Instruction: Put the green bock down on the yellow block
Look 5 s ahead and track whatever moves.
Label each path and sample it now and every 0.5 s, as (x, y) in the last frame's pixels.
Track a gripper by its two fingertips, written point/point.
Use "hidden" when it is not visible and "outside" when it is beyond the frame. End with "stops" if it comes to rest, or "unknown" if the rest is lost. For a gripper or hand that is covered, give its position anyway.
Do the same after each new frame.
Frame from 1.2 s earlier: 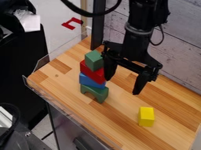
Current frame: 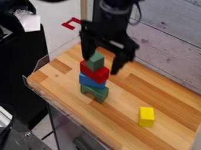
green cube: (94, 60) (94, 60) (94, 60) (94, 60) (94, 60) (96, 59) (111, 66) (133, 81) (145, 94) (150, 105) (148, 112)
black robot gripper: (86, 60)/(113, 74) (76, 46)/(101, 59) (72, 46)/(96, 59) (76, 51)/(99, 63) (83, 56)/(101, 65) (87, 57)/(103, 65) (101, 63)/(117, 73) (123, 80)/(140, 89) (135, 94)/(154, 101) (140, 107)/(161, 111) (138, 114)/(158, 118)

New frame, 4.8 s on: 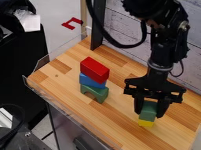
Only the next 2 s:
green cube: (149, 111) (147, 114) (149, 110) (152, 106) (150, 108)
black robot gripper: (138, 113)/(159, 117) (137, 116)/(157, 120) (139, 113)/(159, 116) (142, 110)/(162, 111) (141, 112)/(161, 113)

